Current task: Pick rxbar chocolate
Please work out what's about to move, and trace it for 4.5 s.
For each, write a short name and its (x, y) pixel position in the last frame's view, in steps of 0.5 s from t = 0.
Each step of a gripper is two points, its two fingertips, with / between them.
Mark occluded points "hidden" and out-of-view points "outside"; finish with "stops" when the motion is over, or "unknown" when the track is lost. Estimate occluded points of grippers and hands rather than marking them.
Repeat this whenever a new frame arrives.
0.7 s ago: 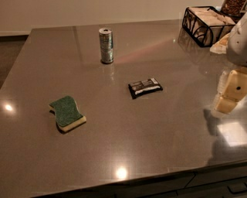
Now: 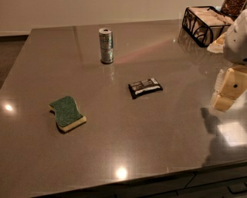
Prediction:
dark chocolate RXBAR: (146, 88) (146, 88) (146, 88) (146, 88) (146, 88) (145, 89) (144, 91) (143, 90) (142, 84) (140, 76)
robot gripper: (215, 108)/(208, 49) (195, 104)/(189, 51) (175, 100)/(169, 53) (160, 103)/(153, 61) (152, 105)/(145, 68) (146, 104)/(140, 75) (141, 97)/(137, 83) (140, 94)/(136, 82) (139, 89)/(135, 76) (137, 81)/(133, 68)

